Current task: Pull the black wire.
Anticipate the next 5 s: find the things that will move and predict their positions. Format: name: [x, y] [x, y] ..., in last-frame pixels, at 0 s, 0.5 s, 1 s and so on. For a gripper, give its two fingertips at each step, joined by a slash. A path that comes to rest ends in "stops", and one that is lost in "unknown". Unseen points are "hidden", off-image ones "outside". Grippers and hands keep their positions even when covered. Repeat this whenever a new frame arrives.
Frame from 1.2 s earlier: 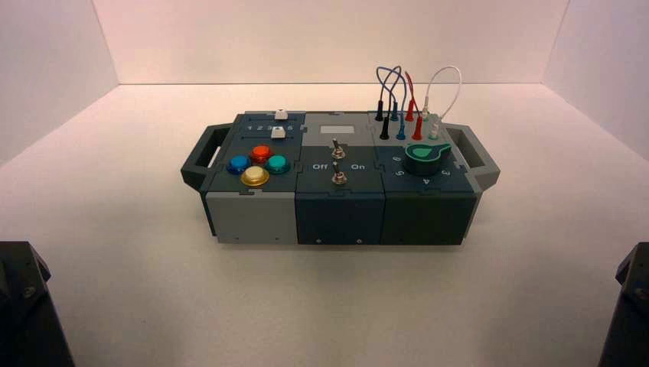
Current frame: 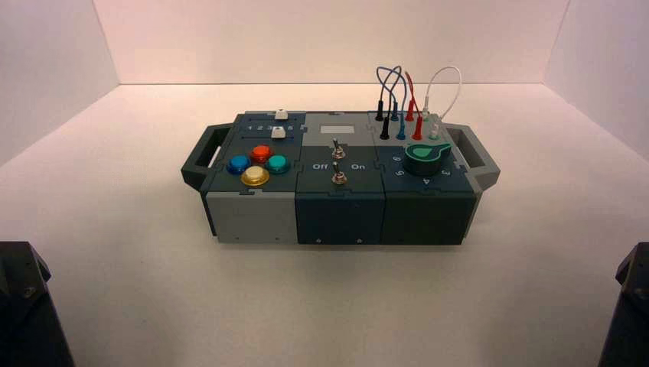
robot's left gripper: outside [243, 22]/[243, 22] [279, 68]/[279, 68] [289, 80]/[289, 80] [288, 75]/[288, 75] [288, 74]/[288, 74] [288, 73]/[288, 73] [287, 68]/[287, 68] [287, 66]/[288, 67] stops
robot's right gripper: outside outside [471, 19]/[487, 19] [423, 82]/[439, 81] [392, 108]/[420, 105] [378, 121]/[411, 116] [370, 125]/[401, 120] [365, 129]/[395, 122] [384, 123]/[385, 123] [389, 87]/[390, 87] [416, 101]/[416, 100]

